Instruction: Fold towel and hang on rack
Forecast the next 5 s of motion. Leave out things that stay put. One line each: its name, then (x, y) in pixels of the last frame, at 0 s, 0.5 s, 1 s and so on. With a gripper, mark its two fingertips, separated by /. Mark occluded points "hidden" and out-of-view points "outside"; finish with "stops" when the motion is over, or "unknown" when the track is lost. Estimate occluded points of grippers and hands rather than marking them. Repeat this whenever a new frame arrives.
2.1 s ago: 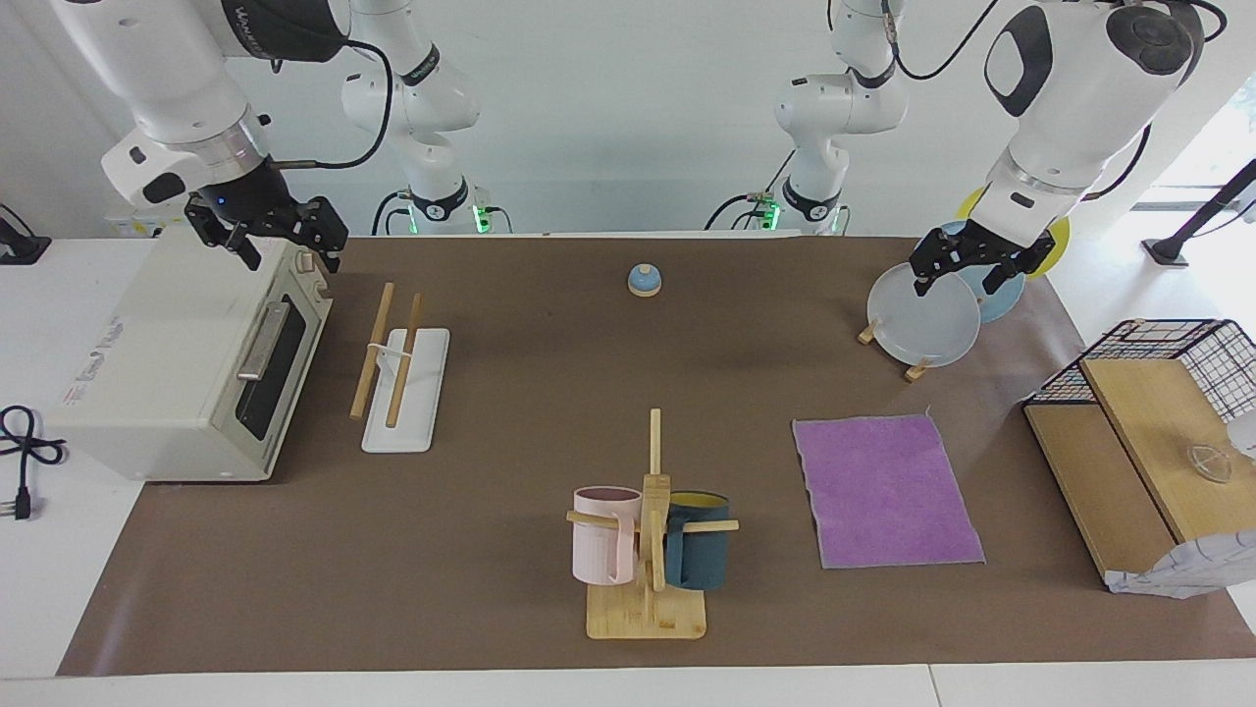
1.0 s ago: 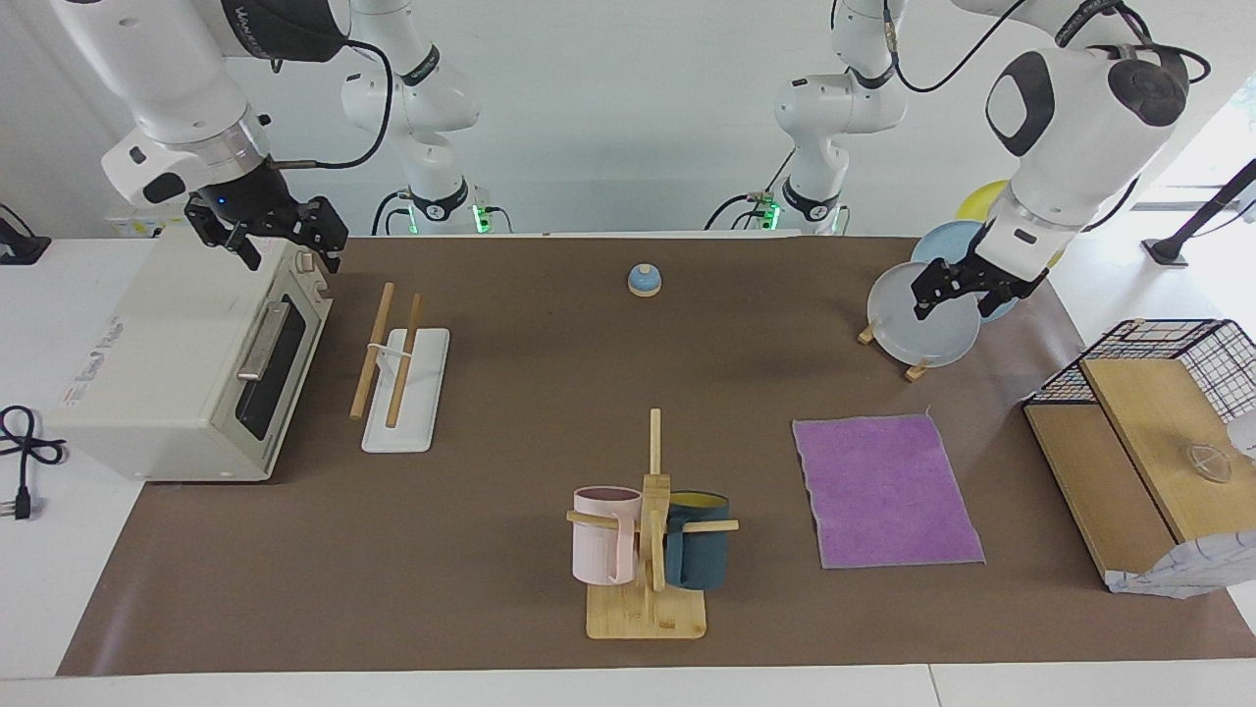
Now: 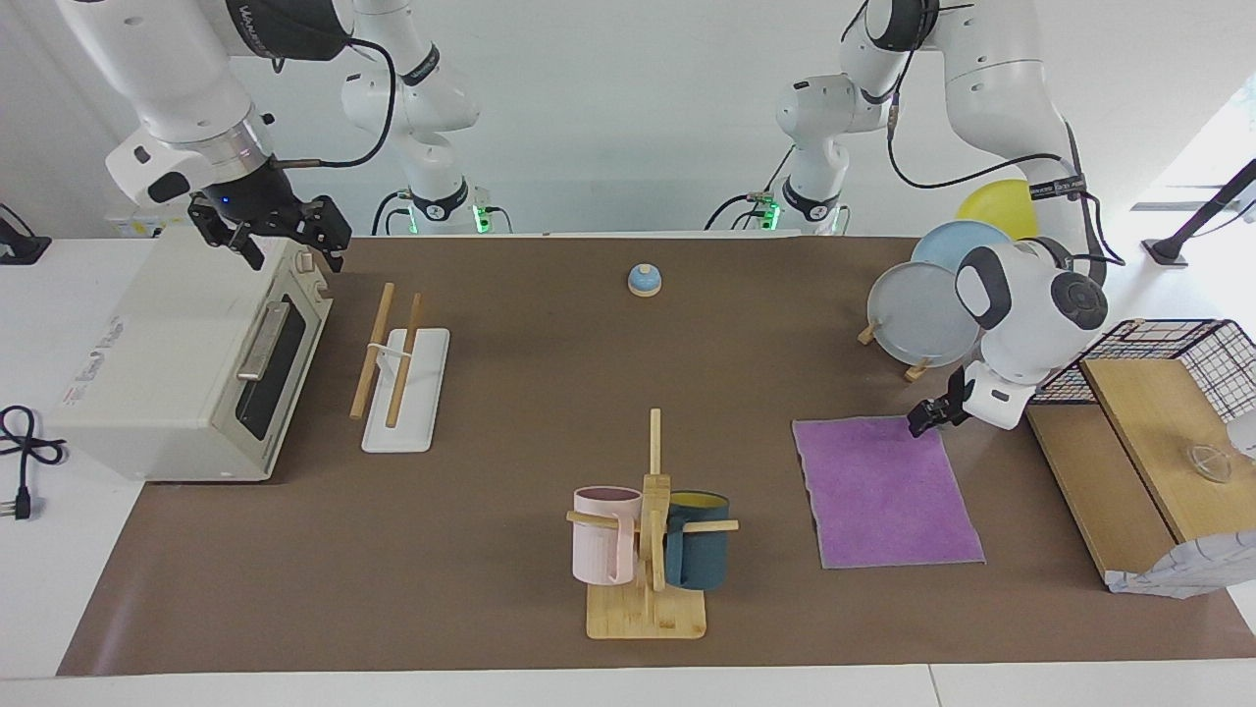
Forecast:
purple and grey towel: (887, 489) (887, 489) (887, 489) (887, 489) (882, 489) (851, 485) (836, 483) stops
robot's left gripper: (918, 433)/(955, 422) (921, 431)/(946, 423) (930, 427)/(931, 426) (923, 428)/(924, 427) (914, 422)/(915, 422) (820, 411)/(821, 412) (788, 404)/(824, 409) (839, 419)/(892, 424) (833, 441)/(882, 445) (832, 444)/(867, 448) (837, 446)/(858, 448)
robot's right gripper: (262, 264)/(335, 266) (262, 264)/(335, 266) (262, 264)/(335, 266) (262, 264)/(335, 266) (262, 264)/(335, 266) (262, 264)/(335, 266) (262, 264)/(335, 266) (260, 264)/(334, 266) (307, 277)/(377, 273) (420, 283)/(476, 284) (459, 269)/(500, 281)

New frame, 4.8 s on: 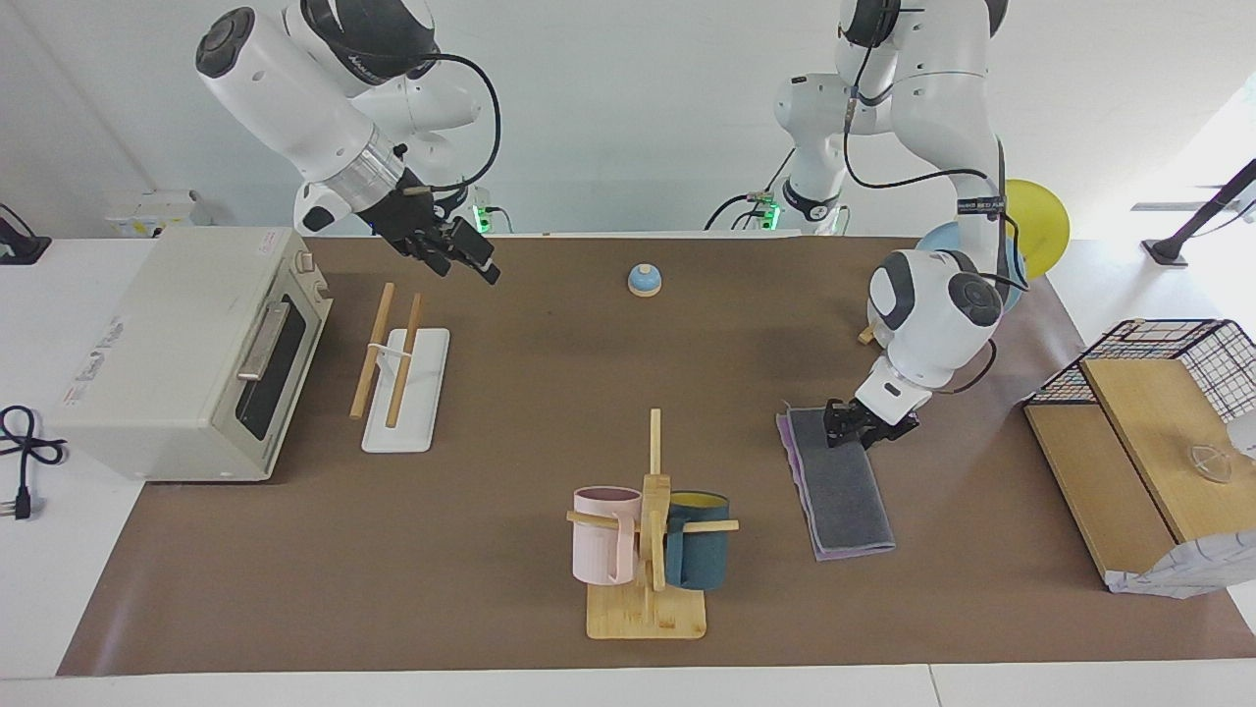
purple and grey towel: (836, 483) (839, 481) (845, 479) (836, 443) (746, 417) (692, 410) (680, 407) stops
robot's left gripper: (833, 445)/(863, 448) (850, 447)/(851, 448) (861, 437)/(862, 437) (839, 423)/(839, 422) (760, 405)/(760, 404) (699, 390)/(699, 389) (701, 393)/(701, 392) (700, 386)/(700, 385) stops
robot's right gripper: (449, 272)/(495, 279) (488, 263)/(519, 283) (505, 258)/(530, 282) (510, 252)/(530, 280) (537, 253)/(554, 282) (607, 260)/(622, 288) (622, 289)/(629, 321) (652, 331)/(662, 360) (649, 357)/(662, 386) (657, 394)/(669, 426) (676, 412)/(679, 419)

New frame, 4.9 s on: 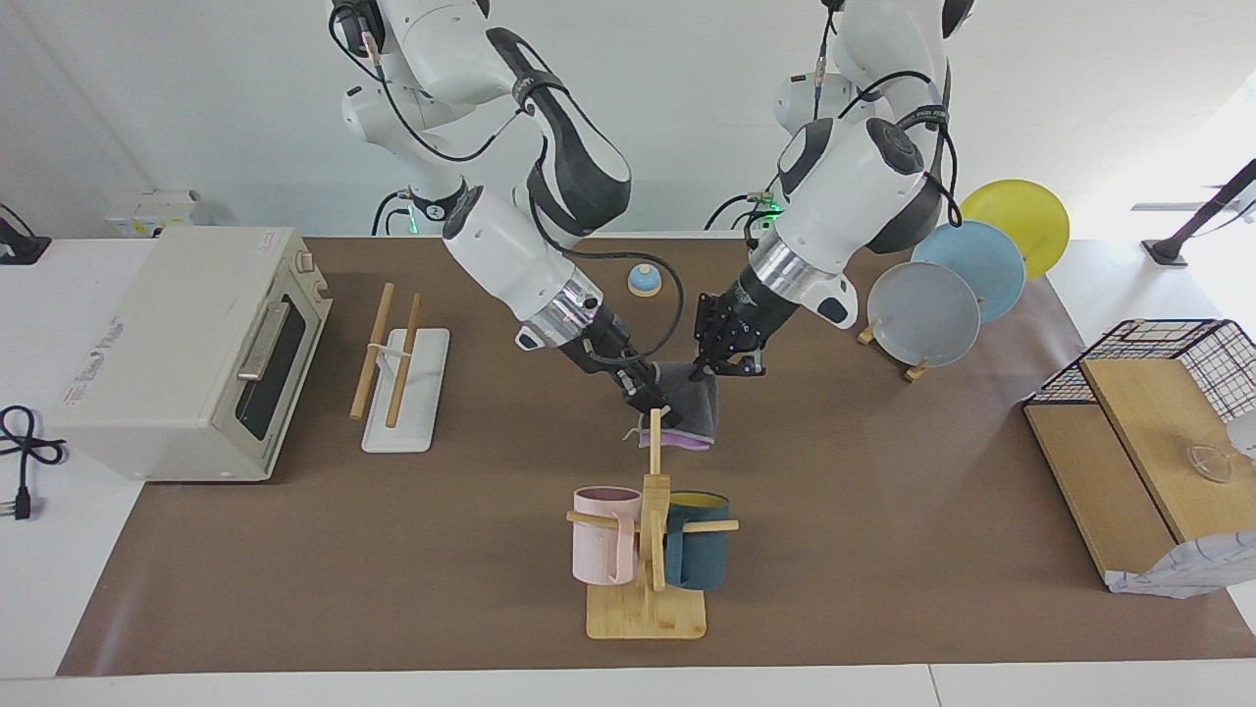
purple and grey towel: (679, 405) (681, 403) (670, 422) (639, 426) (556, 392) (478, 355) (434, 357) (400, 352) (381, 346) stops
robot's left gripper: (696, 380)/(696, 379) (694, 378)/(693, 377) (697, 375)/(688, 361) (729, 392)/(705, 342) (824, 418)/(825, 377) (902, 402)/(941, 382) (925, 360)/(984, 350) (913, 310)/(975, 303) (928, 322)/(991, 315) (925, 312)/(991, 308) (930, 308)/(996, 305)
robot's right gripper: (674, 411)/(679, 424) (681, 409)/(682, 410) (682, 407)/(683, 407) (659, 404)/(659, 405) (540, 367)/(541, 367) (478, 332)/(479, 332) (462, 336)/(463, 336) (356, 335)/(357, 336) (329, 330)/(330, 330) (324, 332)/(326, 332) (322, 338)/(325, 338)

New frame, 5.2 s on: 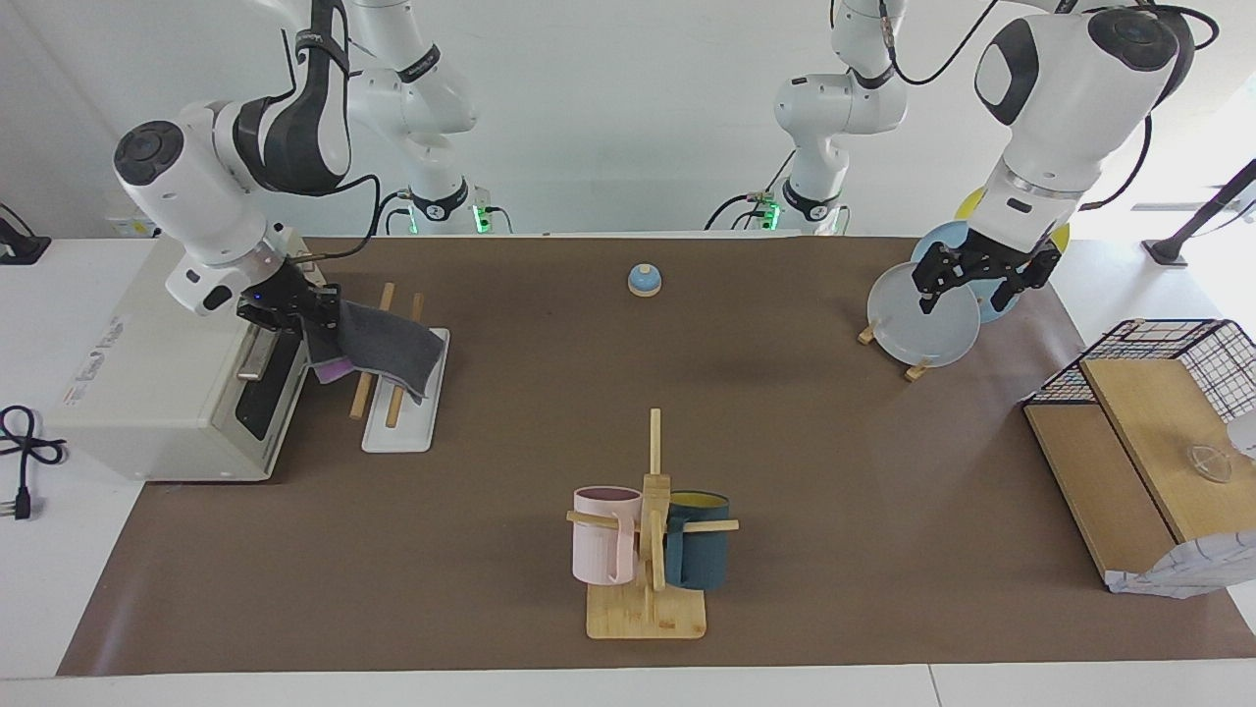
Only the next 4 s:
robot's right gripper: (311, 338)/(332, 335) (278, 335)/(339, 326) (274, 310)/(339, 300) (274, 292)/(342, 284) (271, 285)/(341, 279) (280, 286)/(351, 279) stops

